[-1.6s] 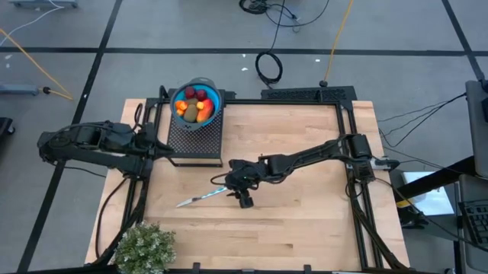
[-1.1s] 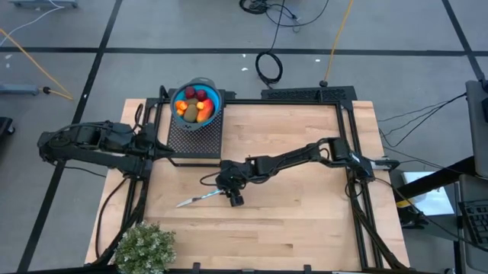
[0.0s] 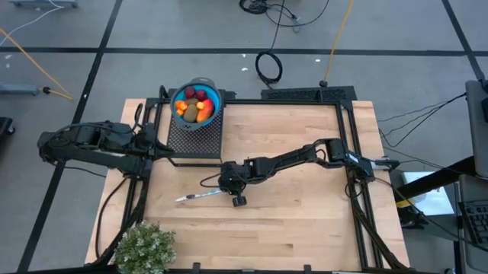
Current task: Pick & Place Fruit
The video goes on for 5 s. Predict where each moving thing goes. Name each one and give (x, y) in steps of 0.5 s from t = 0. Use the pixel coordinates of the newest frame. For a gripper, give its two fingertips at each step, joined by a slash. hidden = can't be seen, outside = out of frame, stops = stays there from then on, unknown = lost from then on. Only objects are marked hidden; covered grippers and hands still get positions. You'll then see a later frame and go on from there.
knife with blue patterned handle: (204, 195) (206, 192) (209, 189) (213, 182) (223, 161) (233, 140) (233, 136) (233, 135) (233, 131) (223, 133) (208, 140)
robot's left gripper: (175, 152)/(175, 154) (175, 152)/(175, 154) (175, 151)/(175, 152) (177, 151)/(176, 153) (189, 151)/(189, 153) (226, 146)/(224, 159) (240, 136)/(238, 151) (242, 132)/(240, 146) (241, 139)/(241, 140) (234, 140)/(233, 140) (210, 141)/(210, 142)
robot's right gripper: (228, 190)/(227, 189) (238, 195)/(237, 193) (242, 194)/(242, 192) (239, 182)/(238, 179) (235, 156)/(235, 154) (240, 152)/(241, 150) (241, 148)/(241, 146) (240, 147)/(241, 144) (240, 146)/(241, 144) (239, 153)/(241, 144) (242, 152)/(243, 148)

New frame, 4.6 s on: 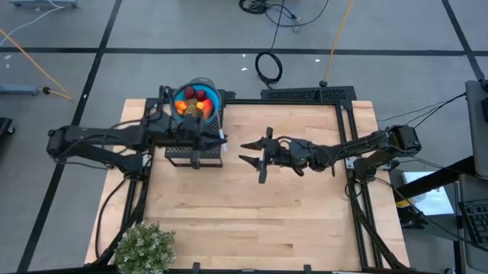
knife with blue patterned handle: (221, 133) (205, 142) (204, 145) (201, 145) (193, 143) stops
robot's left gripper: (228, 139)/(228, 139) (208, 143)/(208, 144) (199, 150)/(199, 151) (185, 145)/(185, 146) (180, 145)/(180, 146) (182, 144)/(182, 145) (182, 142)/(182, 146) (182, 134)/(182, 138) (195, 129)/(195, 133) (177, 122)/(177, 125) (179, 138)/(179, 139)
robot's right gripper: (239, 155)/(241, 146) (247, 151)/(247, 150) (277, 144)/(277, 144) (283, 145)/(283, 145) (283, 146)/(283, 146) (283, 146)/(283, 146) (283, 146)/(283, 146) (283, 146)/(283, 146) (283, 146)/(283, 146) (282, 148)/(282, 148) (281, 150)/(281, 150)

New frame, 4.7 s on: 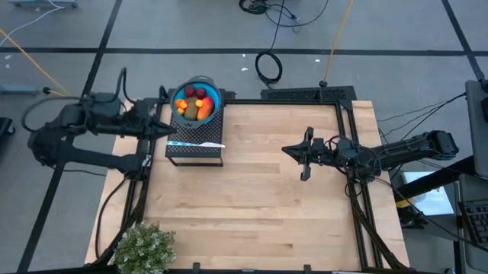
robot's left gripper: (178, 130)/(178, 130) (174, 140)/(174, 140) (173, 146)/(173, 146) (180, 155)/(180, 156) (180, 158)/(180, 158) (189, 163)/(189, 164) stops
robot's right gripper: (282, 149)/(282, 149) (281, 150)/(281, 150) (281, 150)/(281, 150) (295, 142)/(295, 142) (309, 149)/(309, 149) (302, 154)/(302, 154) stops

